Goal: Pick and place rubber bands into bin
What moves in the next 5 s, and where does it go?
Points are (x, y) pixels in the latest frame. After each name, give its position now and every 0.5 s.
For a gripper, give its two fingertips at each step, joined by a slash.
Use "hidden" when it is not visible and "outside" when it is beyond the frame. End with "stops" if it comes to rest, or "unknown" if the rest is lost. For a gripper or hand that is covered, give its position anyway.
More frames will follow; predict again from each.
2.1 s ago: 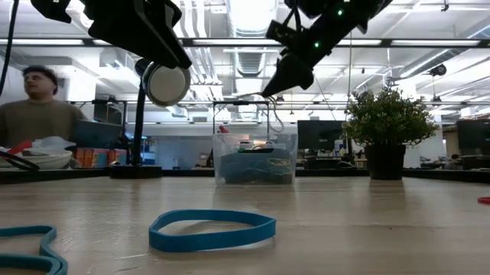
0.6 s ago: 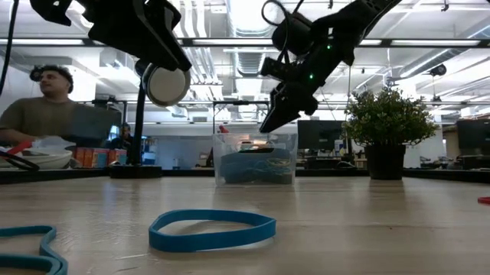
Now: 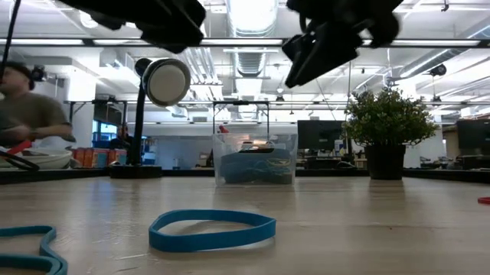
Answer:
wide blue rubber band: (212, 230) (212, 230) (212, 230) (212, 230) (208, 228) (202, 225) (199, 188) (196, 151) (205, 127) (230, 125) (246, 134)
robot's left gripper: (198, 44)/(172, 29) (233, 139)/(209, 136) (236, 185)/(215, 189) (237, 187)/(217, 191) (225, 233)/(207, 242) (176, 253)/(163, 260) (98, 249)/(98, 249) (163, 177)/(163, 177) (213, 79)/(213, 79) (241, 82)/(241, 82) (245, 106)/(245, 106)
robot's right gripper: (296, 84)/(288, 87) (343, 95)/(332, 98) (365, 119)/(355, 121) (362, 119)/(352, 121) (366, 120)/(356, 122) (363, 118)/(354, 120) (362, 118)/(354, 120) (358, 116)/(351, 117) stops

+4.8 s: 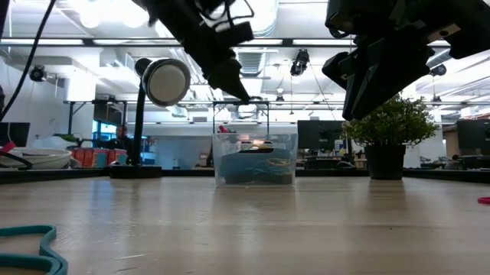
wide blue rubber band: (245, 124) (248, 149) (250, 159) stops
red rubber band: (486, 200) (486, 200) (486, 200) (486, 200) (486, 200) (486, 200) (486, 200) (483, 198) (440, 176) (331, 139) (306, 135)
robot's left gripper: (245, 98)/(245, 98) (246, 128)/(246, 128) (247, 134)/(248, 137) (242, 115)/(244, 118) (219, 65)/(215, 63) (206, 77)/(199, 74) (206, 76)/(199, 73) (206, 76)/(199, 73) (204, 78)/(197, 75) stops
robot's right gripper: (355, 118)/(348, 119) (359, 125)/(353, 125) (359, 129)/(353, 129) (369, 138)/(363, 138) (473, 164)/(462, 166) outside/(479, 174) outside/(486, 205) outside (397, 150)/(397, 150) (331, 84)/(331, 84) (288, 32)/(288, 32)

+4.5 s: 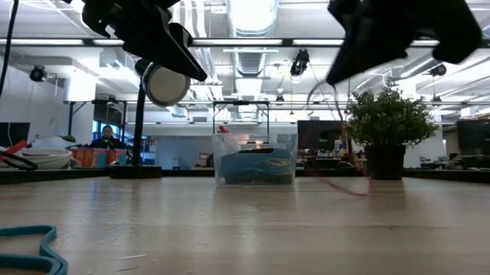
red rubber band: (331, 139) (306, 135) (282, 131) (257, 127) (258, 138) (259, 147) (259, 149) stops
robot's left gripper: (204, 78)/(197, 76) (203, 79)/(196, 77) (188, 95)/(179, 94) (187, 96)/(179, 95) (187, 97)/(179, 95) (187, 97)/(179, 95) (178, 87)/(164, 78) (148, 100)/(109, 74) (73, 178)/outside (83, 195)/(23, 193) (58, 234)/(0, 246)
robot's right gripper: (331, 84)/(331, 84) (288, 32)/(288, 32) (260, 61)/(260, 61) (257, 98)/(257, 98) (257, 129)/(257, 129) (260, 132)/(259, 131) (271, 112)/(265, 112) (338, 149)/(327, 149) (385, 176)/(373, 176) (378, 166)/(367, 166) (375, 165)/(365, 165)

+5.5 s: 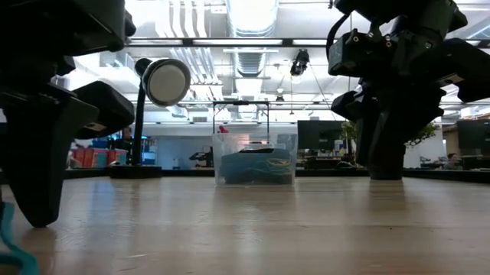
long teal rubber band: (9, 249) (22, 256) (33, 234) (146, 149) (231, 108) (243, 120) (249, 137) (253, 153) (253, 159) stops
robot's left gripper: (8, 247)/outside outside (55, 193)/(55, 193) (180, 69)/(180, 69) (216, 35)/(216, 35) (241, 62)/(241, 62) (250, 106)/(250, 106) (251, 122)/(251, 125) (240, 96)/(240, 99) (222, 67)/(214, 69) (215, 71)/(204, 72)
robot's right gripper: (372, 164)/(362, 164) (372, 164)/(362, 164) (372, 164)/(363, 164) (372, 165)/(365, 165) (371, 165)/(363, 165) (367, 164)/(360, 164) (368, 167)/(362, 166) (368, 168)/(362, 168) (379, 170)/(373, 171) outside/(472, 146) outside

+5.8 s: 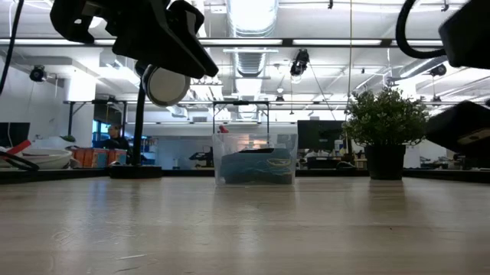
red rubber band: hidden hidden hidden hidden (484, 165) (382, 109) (292, 78) (261, 100) (248, 120) (247, 137) (246, 147)
robot's left gripper: (214, 74)/(204, 76) (215, 72)/(205, 74) (216, 71)/(206, 73) (216, 71)/(206, 73) (216, 71)/(206, 73) (216, 71)/(206, 73) (183, 98)/(172, 101) (132, 87)/(123, 89) (118, 85)/(109, 86) (120, 81)/(112, 81) (133, 62)/(126, 57)
robot's right gripper: outside outside outside outside outside (362, 62)/(362, 62) (295, 71)/(295, 71) (256, 86)/(256, 86) (245, 107)/(245, 107) (248, 130)/(248, 130) (242, 124)/(242, 124)

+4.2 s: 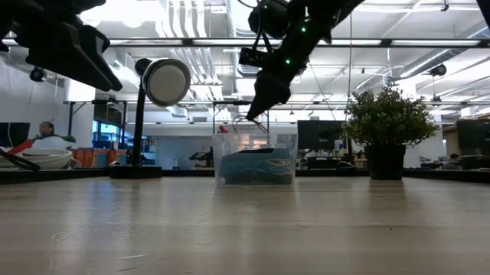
red rubber band: (249, 129) (246, 142) (247, 150) stops
robot's left gripper: (118, 85)/(110, 85) (123, 78)/(115, 77) (149, 32)/(141, 24) (195, 17)/(191, 14) (181, 17)/(177, 16) (145, 28)/(142, 26) (132, 40)/(128, 39) (125, 47)/(122, 45) (125, 49)/(122, 48) stops
robot's right gripper: (247, 118)/(247, 118) (245, 129)/(245, 129) (242, 118)/(242, 117) (247, 75)/(244, 77) (298, 29)/(293, 32) (339, 14)/(333, 17) (345, 21)/(340, 24) (374, 22)/(369, 26) (379, 35)/(374, 39) (378, 51)/(373, 54) (395, 29)/(388, 31)

